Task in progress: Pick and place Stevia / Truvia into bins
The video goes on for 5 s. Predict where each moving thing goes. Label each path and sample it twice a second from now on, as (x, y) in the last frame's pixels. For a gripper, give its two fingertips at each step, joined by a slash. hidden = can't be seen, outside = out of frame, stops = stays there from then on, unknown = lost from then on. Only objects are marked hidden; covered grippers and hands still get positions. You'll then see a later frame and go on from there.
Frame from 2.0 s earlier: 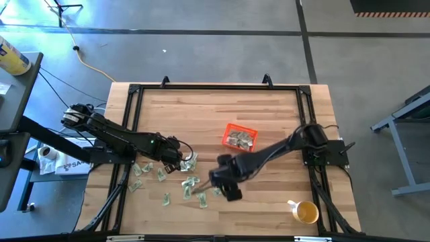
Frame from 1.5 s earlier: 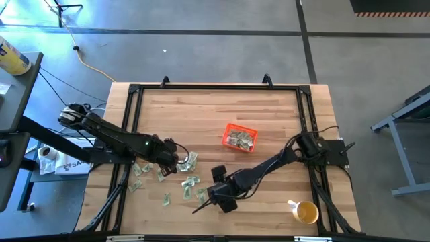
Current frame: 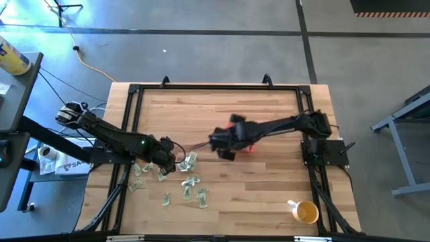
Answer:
green sweetener packet: (193, 157) hidden hidden hidden hidden hidden hidden hidden hidden hidden (232, 136)
robot's left gripper: (164, 153)/(168, 159) (167, 153)/(171, 160) (172, 154)/(177, 160) (185, 154)/(190, 159) (189, 157)/(194, 161) (194, 155)/(198, 158) (194, 155)/(198, 159) (195, 157)/(198, 159) (206, 151)/(207, 152) (227, 130)/(227, 131) (227, 129)/(231, 132)
robot's right gripper: (227, 138)/(227, 138) (246, 138)/(246, 138) (232, 143)/(235, 133) (228, 155)/(231, 142) (228, 157)/(231, 144) (229, 156)/(233, 144) (229, 156)/(233, 143) (229, 155)/(233, 142) (230, 145)/(238, 133) (257, 148)/(267, 137) (257, 151)/(267, 141)

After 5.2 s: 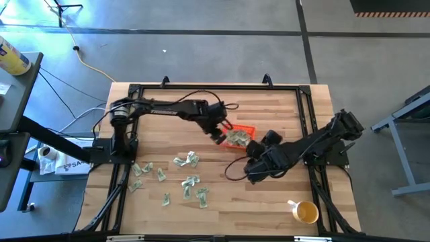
green sweetener packet: (201, 193) (201, 193) (201, 193) (201, 193) (201, 193) (200, 186) (199, 169) hidden hidden hidden hidden
robot's left gripper: (215, 134)/(220, 139) (179, 136)/(184, 141) (166, 155)/(170, 159) (168, 160)/(172, 164) (168, 160)/(171, 164) (168, 159)/(171, 164) (168, 158)/(172, 163) (158, 151)/(163, 155) (146, 157)/(151, 161) (145, 162)/(150, 166) (146, 163)/(151, 168)
robot's right gripper: (252, 153)/(260, 142) (225, 170)/(225, 156) (214, 186)/(212, 173) (206, 192)/(206, 181) (205, 194)/(205, 185) (205, 186)/(205, 185) (208, 161)/(208, 161) (247, 135)/(247, 135) (241, 134)/(246, 126) (239, 138)/(243, 125) (239, 138)/(243, 125)

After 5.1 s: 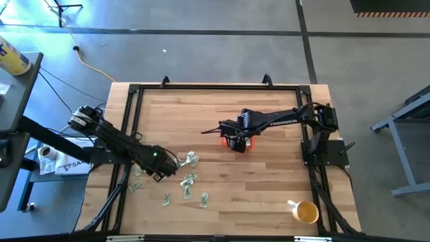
robot's left gripper: (144, 165)/(149, 170) (147, 164)/(154, 173) (151, 166)/(154, 170) (170, 151)/(171, 152) (221, 134)/(222, 135) (236, 132)/(237, 135) (200, 134)/(204, 142) (168, 147)/(173, 153) (164, 159)/(170, 164) (180, 153)/(185, 158) (183, 160)/(186, 165)
robot's right gripper: (239, 138)/(243, 124) (239, 138)/(243, 125) (239, 138)/(243, 125) (238, 139)/(243, 125) (257, 158)/(265, 145) (264, 171)/(274, 160) (250, 166)/(256, 153) (228, 167)/(229, 153) (214, 170)/(217, 156) (225, 168)/(228, 153) (229, 171)/(232, 156)

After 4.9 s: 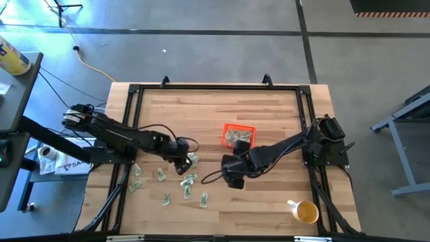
green sweetener packet: (194, 161) (194, 161) (200, 161) (200, 161) (200, 161) (201, 161) stops
green sweetener packet: (190, 157) (192, 158) hidden hidden hidden hidden hidden hidden hidden (236, 140) (236, 140)
robot's left gripper: (183, 159)/(187, 164) (186, 160)/(189, 167) (193, 156)/(195, 162) (199, 150)/(199, 152) (191, 149)/(196, 153) (193, 149)/(200, 154) (209, 145)/(209, 146) (223, 128)/(223, 129) (236, 134)/(236, 135) (225, 131)/(229, 141) (211, 125)/(214, 132)
robot's right gripper: (230, 171)/(233, 156) (228, 167)/(232, 152) (227, 164)/(232, 150) (234, 168)/(240, 155) (237, 168)/(246, 156) (236, 166)/(246, 154) (239, 168)/(248, 156) (254, 176)/(265, 165) (259, 179)/(269, 168) (257, 175)/(266, 163) (252, 168)/(262, 157)

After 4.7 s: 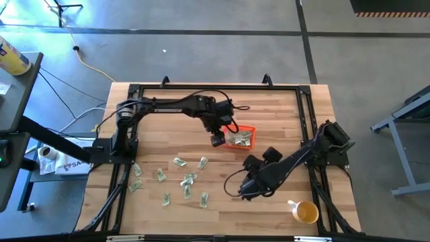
green sweetener packet: (179, 161) (179, 161) (179, 161) (179, 161) hidden hidden (179, 161) (179, 161) (179, 161) (179, 161) (195, 162)
green sweetener packet: (203, 163) (203, 163) (203, 163) (203, 163) (203, 163) (203, 163) (203, 163) (203, 163) (203, 163) (203, 163) (212, 159)
robot's left gripper: (218, 130)/(221, 139) (204, 124)/(206, 131) (193, 142)/(195, 148) (199, 155)/(201, 161) (192, 170)/(196, 175) (188, 186)/(193, 188) (154, 181)/(160, 184) (142, 176)/(144, 176) (134, 176)/(135, 176) (134, 173)/(136, 173) (170, 160)/(173, 161)
robot's right gripper: (255, 170)/(264, 158) (247, 170)/(257, 159) (229, 168)/(241, 159) (220, 171)/(230, 161) (232, 199)/(238, 184) (251, 215)/(255, 198) (257, 203)/(262, 188) (244, 188)/(250, 173) stops

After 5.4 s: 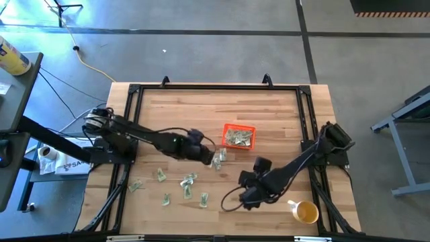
green sweetener packet: hidden (210, 161) (210, 161) (210, 161) (210, 161) (208, 159) (207, 157) (208, 157) hidden hidden (237, 139)
robot's left gripper: (203, 148)/(204, 148) (178, 166)/(182, 168) (209, 152)/(217, 155) (221, 148)/(230, 154) (221, 150)/(225, 154) (219, 151)/(219, 152) (216, 138)/(217, 138) (212, 148)/(218, 158) (213, 148)/(218, 156) (213, 149)/(213, 150) (229, 127)/(229, 128)
robot's right gripper: (249, 186)/(253, 171) (250, 184)/(255, 170) (263, 184)/(267, 169) (267, 181)/(272, 167) (268, 180)/(274, 166) (270, 178)/(278, 165) (278, 187)/(288, 175) (283, 190)/(293, 178) (284, 191)/(293, 179) (283, 190)/(292, 178) (281, 186)/(291, 175)

